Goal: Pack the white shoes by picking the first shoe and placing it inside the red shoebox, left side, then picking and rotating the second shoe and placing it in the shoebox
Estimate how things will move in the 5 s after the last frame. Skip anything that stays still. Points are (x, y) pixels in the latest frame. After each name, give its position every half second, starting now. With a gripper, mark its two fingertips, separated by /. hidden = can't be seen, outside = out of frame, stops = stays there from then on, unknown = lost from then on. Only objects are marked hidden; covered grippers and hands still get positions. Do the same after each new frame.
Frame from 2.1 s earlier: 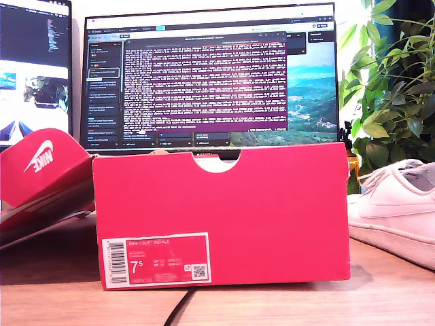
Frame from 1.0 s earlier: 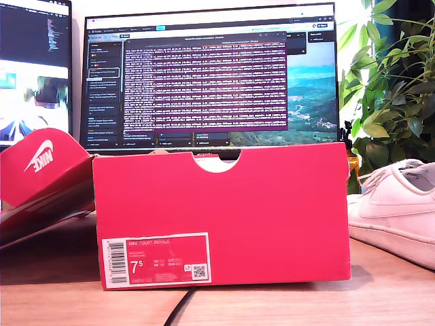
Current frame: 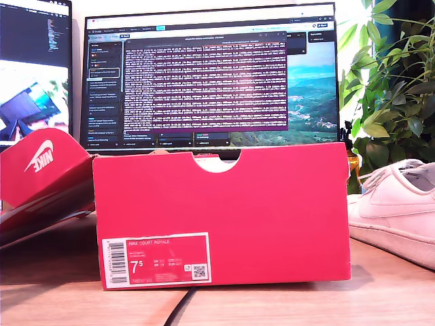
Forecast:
white sneaker: (409, 213) (409, 213) (409, 213) (409, 213) (409, 213) (410, 213) (409, 197) (391, 151) (315, 91) (240, 91) (223, 146)
left gripper: outside outside (47, 189)/(54, 182) (77, 211)/(80, 204) (99, 209)/(100, 202) (103, 208)/(104, 202) stops
right gripper: outside (400, 61)/(397, 58) (382, 90)/(377, 86) (385, 122)/(371, 112) (388, 148)/(393, 137) (395, 189)/(419, 179) (387, 200)/(406, 188) (356, 140)/(375, 133) (286, 67)/(311, 65) (211, 69)/(244, 73) (195, 128)/(222, 131)

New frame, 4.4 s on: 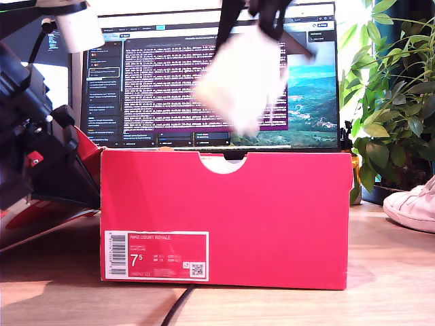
white sneaker: (243, 80) (226, 135) (209, 190) (194, 202) stops
left gripper: (103, 208)/(104, 202) (103, 208)/(104, 202) (103, 208)/(104, 202) (92, 215)/(97, 210) (90, 219)/(97, 214) stops
right gripper: (214, 57)/(248, 61) (198, 116)/(227, 120) (182, 175)/(205, 178) (156, 162)/(195, 185) (162, 158)/(204, 170) (297, 81)/(341, 76) (356, 107)/(386, 103) (385, 79)/(405, 82) outside outside outside

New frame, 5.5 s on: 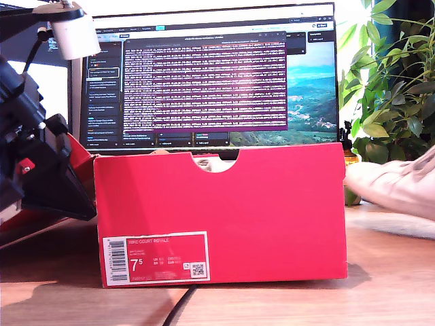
white sneaker: (415, 185) (374, 109) (325, 42) (283, 72) (272, 115) (258, 144) (258, 171) (258, 197) (258, 202) stops
left gripper: (90, 219)/(97, 214) (90, 219)/(96, 214) (87, 222)/(93, 216) (80, 224)/(88, 218) (80, 224)/(88, 218) (80, 224)/(88, 218) (81, 224)/(89, 218) (81, 225)/(89, 218) (81, 225)/(89, 218) (84, 223)/(92, 217) (86, 221)/(94, 215)
right gripper: outside outside (383, 54)/(396, 69) (318, 43)/(333, 50) (285, 73)/(294, 77) (269, 110)/(278, 113) (265, 133)/(274, 135) (261, 157)/(270, 158) (265, 126)/(273, 123) (264, 99)/(269, 96) (269, 94)/(273, 93)

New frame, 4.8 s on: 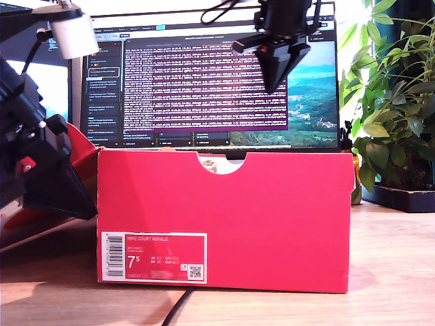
left gripper: (89, 219)/(97, 213) (82, 223)/(90, 217) (70, 172)/(79, 166) (49, 114)/(55, 109) (43, 85)/(49, 80) outside outside outside outside outside outside
right gripper: (268, 94)/(272, 93) (270, 94)/(274, 94) (292, 109)/(296, 107) (311, 112)/(315, 112) (325, 128)/(331, 127) outside outside outside outside outside outside

